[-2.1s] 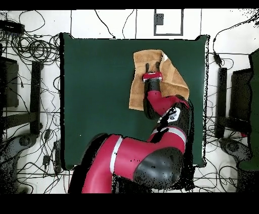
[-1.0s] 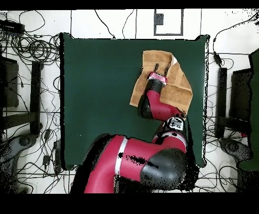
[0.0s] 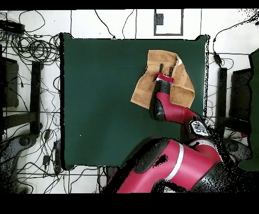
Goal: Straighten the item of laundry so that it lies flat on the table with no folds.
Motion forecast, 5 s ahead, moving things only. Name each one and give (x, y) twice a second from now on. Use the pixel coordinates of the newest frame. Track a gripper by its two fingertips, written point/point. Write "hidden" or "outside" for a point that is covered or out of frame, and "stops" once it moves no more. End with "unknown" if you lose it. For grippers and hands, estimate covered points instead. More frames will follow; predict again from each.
gripper: (165, 65)/(172, 67) (165, 61)/(172, 65) (157, 63)/(164, 67) (161, 70)/(168, 73) (161, 70)/(168, 73) (162, 69)/(168, 73) (163, 69)/(170, 72) (165, 68)/(172, 71) (167, 69)/(174, 72) (167, 68)/(175, 71) (167, 67)/(174, 69)

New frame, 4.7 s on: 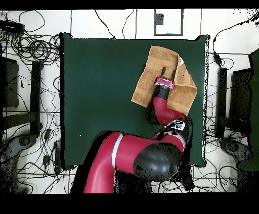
tan towel: (165, 84) (165, 84) (166, 84) (166, 83) (166, 82) (167, 82) (167, 82) (167, 82) (170, 81) (171, 80) (174, 77)
gripper: (167, 68)/(175, 70) (166, 67)/(174, 69) (167, 67)/(174, 68) (168, 66)/(176, 67) (172, 65)/(180, 66) (173, 64)/(181, 65) (173, 63)/(181, 64) (176, 63)/(184, 64) (181, 63)/(189, 65) (177, 64)/(185, 65) (184, 61)/(192, 62)

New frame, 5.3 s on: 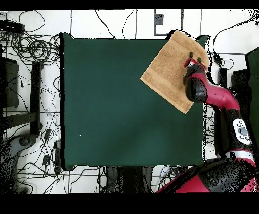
gripper: (194, 53)/(200, 57) (193, 54)/(199, 57) (193, 54)/(199, 57) (193, 54)/(199, 57) (190, 56)/(196, 59) (189, 56)/(195, 60) (189, 56)/(195, 60) (187, 58)/(193, 61) (187, 59)/(194, 62) (187, 59)/(194, 61) (186, 58)/(194, 59)

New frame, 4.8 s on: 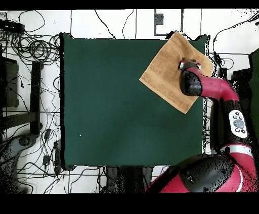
tan towel: (178, 73) (177, 73) (176, 73) (176, 73) (176, 73) (176, 72) (176, 72) (180, 69) (180, 69) (179, 70) (171, 75)
gripper: (186, 58)/(194, 60) (185, 58)/(193, 58) (182, 58)/(190, 57) (182, 59)/(190, 57) (182, 58)/(190, 56) (175, 49)/(183, 47) (172, 60)/(179, 57) (183, 58)/(191, 58) (183, 58)/(190, 58) (179, 59)/(185, 59) (162, 68)/(167, 68)

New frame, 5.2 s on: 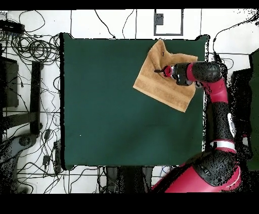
tan towel: (167, 78) (164, 79) (160, 83) (155, 90) (153, 92) (153, 93) (153, 93) (152, 93) (152, 92) (152, 91) (152, 85)
gripper: (157, 71)/(161, 71) (155, 72)/(159, 72) (150, 77)/(155, 77) (142, 86)/(146, 88) (140, 88)/(143, 91) (140, 89)/(143, 91) (139, 88)/(143, 90) (137, 89)/(143, 89) (137, 89)/(143, 89) (137, 90)/(143, 88) (141, 68)/(148, 67)

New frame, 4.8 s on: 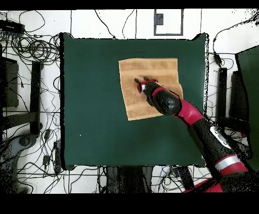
tan towel: (152, 88) (153, 81) stops
gripper: (138, 74)/(145, 73) (154, 58)/(162, 59) (157, 61)/(165, 62) (158, 60)/(165, 60) (157, 60)/(165, 60) (158, 60)/(166, 60) (159, 60)/(167, 60) (161, 61)/(169, 61) (160, 62)/(168, 63) stops

